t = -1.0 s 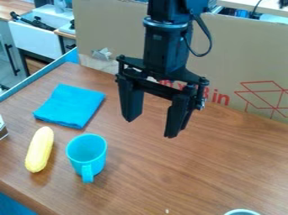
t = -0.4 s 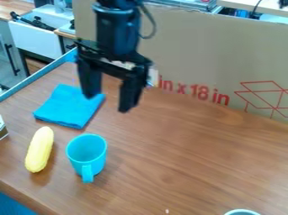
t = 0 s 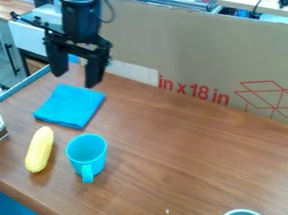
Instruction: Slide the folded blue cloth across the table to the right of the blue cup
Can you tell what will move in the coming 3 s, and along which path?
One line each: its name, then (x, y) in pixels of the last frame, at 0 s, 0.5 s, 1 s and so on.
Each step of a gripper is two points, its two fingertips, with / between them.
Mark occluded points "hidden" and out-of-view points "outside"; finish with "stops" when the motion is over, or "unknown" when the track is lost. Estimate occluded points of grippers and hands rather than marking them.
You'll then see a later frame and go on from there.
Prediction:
folded blue cloth: (70, 105) (70, 105) (70, 105) (85, 110) (109, 117) (140, 131) (197, 170)
robot gripper: (61, 74)/(89, 87) (35, 67)/(61, 76) (36, 82)/(60, 90) (55, 98)/(79, 105) (82, 111)/(106, 118) (114, 128)/(140, 135) (166, 162)/(197, 173)

